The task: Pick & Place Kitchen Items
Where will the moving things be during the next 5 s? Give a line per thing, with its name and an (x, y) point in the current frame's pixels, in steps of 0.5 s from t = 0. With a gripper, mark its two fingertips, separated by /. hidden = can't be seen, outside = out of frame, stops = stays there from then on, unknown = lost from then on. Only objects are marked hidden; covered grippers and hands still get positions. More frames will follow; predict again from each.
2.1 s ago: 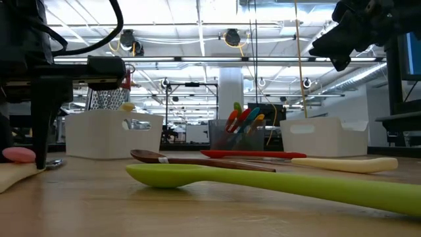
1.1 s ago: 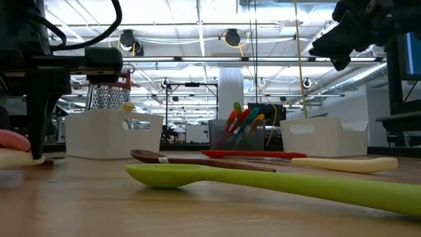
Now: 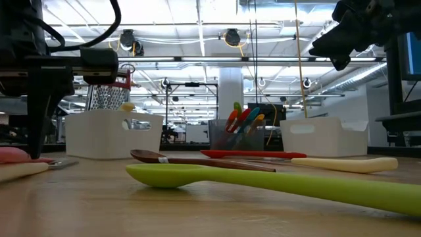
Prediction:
robot's left gripper: outside/(31, 158) (14, 172)/(33, 169) (11, 178)/(30, 175) (7, 180)/(29, 176) (9, 176)/(30, 172) (1, 177)/(39, 170) outside/(42, 169) (3, 166)/(41, 160) stops

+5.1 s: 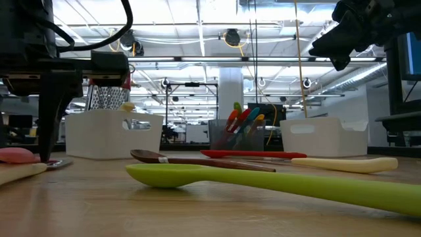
pink spoon: (23, 157) (23, 157) (22, 157) (25, 156) (32, 156) (41, 154) (38, 146) (55, 107) (105, 58) (173, 30) (214, 22)
cream-handled knife: (26, 169) (26, 169) (26, 169) (28, 169) (33, 169) (41, 169) stops
robot's left gripper: (3, 166)/(40, 161) outside/(37, 161) (12, 164)/(26, 162) (10, 165)/(23, 163) (30, 162)/(41, 160) (39, 159)/(50, 157) (32, 160)/(43, 157) (51, 112)/(61, 110) (92, 49)/(100, 45) outside (225, 8)/(228, 4)

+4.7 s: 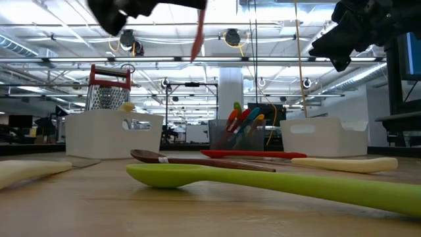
pink spoon: (201, 23) (222, 22) (229, 30) (230, 47) (240, 75) (239, 92) (237, 109) (239, 106) (243, 115) (245, 121) (246, 122)
robot's left gripper: (206, 1)/outside (232, 13)/(233, 8) (236, 24)/(238, 19) (229, 40)/(231, 37) (249, 75)/(251, 72) (256, 93)/(258, 91) (242, 106)/(244, 104) (243, 103)/(246, 101) (240, 106)/(247, 100) (237, 82)/(245, 72) (237, 21)/(245, 5)
robot's right gripper: (312, 45)/(309, 52) (309, 50)/(307, 57) (305, 57)/(304, 63) (305, 58)/(304, 64) (305, 58)/(304, 64) (306, 60)/(305, 66) (306, 60)/(305, 66) (306, 60)/(305, 65) (306, 60)/(305, 65) (306, 60)/(305, 66) (309, 65)/(308, 71)

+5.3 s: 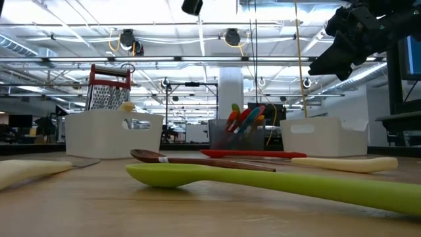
cream-handled knife: (41, 169) (41, 169) (41, 169) (41, 169) (42, 169) (44, 168) (45, 167) (41, 168) (37, 164) (49, 139) (62, 115)
robot's left gripper: outside outside outside (109, 13)/(141, 5) (53, 63)/(93, 64) (23, 95)/(68, 98) outside/(38, 180) outside/(16, 192) outside/(6, 186) outside/(8, 148) (14, 121)/(30, 115)

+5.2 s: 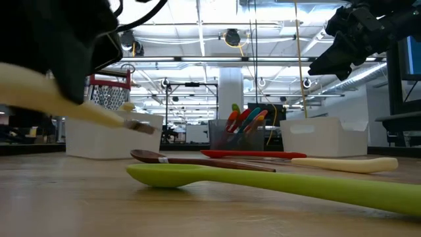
cream-handled knife: (67, 105) (115, 76) (162, 47) (190, 20) (141, 36) (125, 45) (117, 68) (109, 92) (104, 100) (105, 122) (106, 128)
robot's left gripper: (53, 109)/(67, 101) (205, 54)/(213, 46) (251, 26)/(253, 21) (206, 13)/(208, 9) (148, 35)/(152, 33) (130, 44)/(136, 43) (117, 50)/(123, 49) (115, 82)/(120, 81) (107, 93)/(112, 92) (106, 93)/(122, 91) (113, 97)/(130, 91)
robot's right gripper: (310, 67)/(309, 72) (310, 67)/(309, 72) (310, 67)/(309, 72) (310, 67)/(309, 72) (311, 69)/(310, 74) (312, 71)/(311, 76) (312, 71)/(311, 76) (315, 75)/(314, 80) stops

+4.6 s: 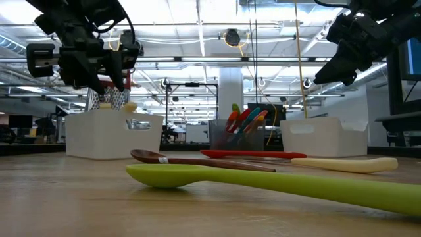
robot's left gripper: (105, 93)/(122, 90) (124, 94)/(139, 86) (158, 53)/(164, 39) (168, 43)/(174, 25) (160, 65)/(169, 48) (150, 78)/(155, 64) (147, 82)/(151, 70) (148, 81)/(151, 70) (149, 82)/(152, 72) (152, 84)/(156, 74) (155, 80)/(158, 68)
robot's right gripper: (315, 76)/(314, 81) (315, 76)/(314, 81) (320, 77)/(318, 83) (341, 56)/(334, 65) (344, 45)/(337, 56) (347, 69)/(344, 79) outside outside outside outside outside

